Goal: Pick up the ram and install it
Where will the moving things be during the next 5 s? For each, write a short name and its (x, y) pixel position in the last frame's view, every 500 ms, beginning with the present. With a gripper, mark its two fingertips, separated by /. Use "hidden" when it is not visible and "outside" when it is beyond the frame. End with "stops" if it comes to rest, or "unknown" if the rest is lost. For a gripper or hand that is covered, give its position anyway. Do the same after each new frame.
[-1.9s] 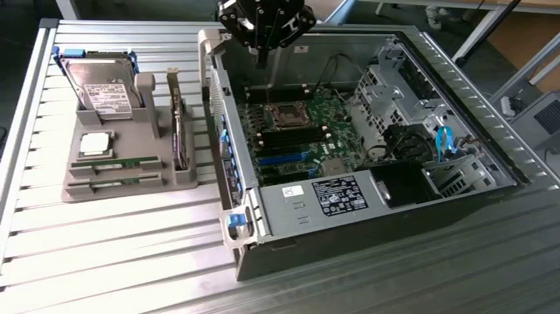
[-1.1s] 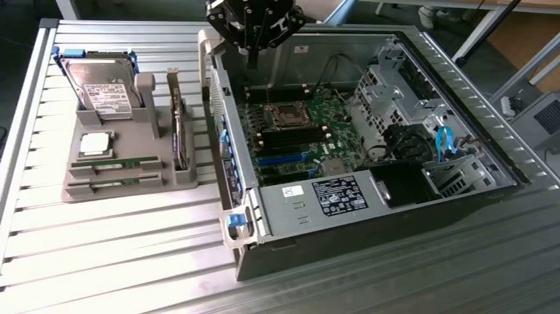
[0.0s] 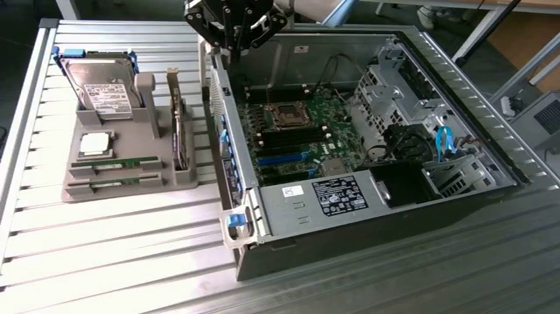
black robot gripper: (232, 69)/(237, 69) (224, 69)/(230, 69) (217, 70)/(223, 70) (208, 70)/(214, 70) (194, 70)/(200, 70) (183, 71)/(189, 71) (173, 72)/(180, 72) (164, 72)/(171, 72) (154, 72)/(161, 72) (141, 73)/(148, 73) (127, 73)/(134, 73)

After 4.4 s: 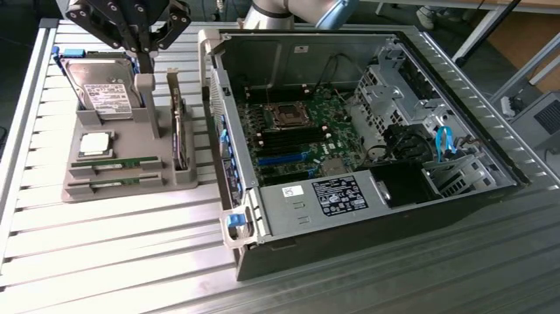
black robot gripper: (143, 72)/(150, 72) (130, 73)/(137, 73) (125, 76)/(132, 76) (125, 81)/(132, 80) (125, 84)/(132, 84) (124, 87)/(132, 87) (124, 91)/(132, 90) (124, 92)/(132, 91) stops

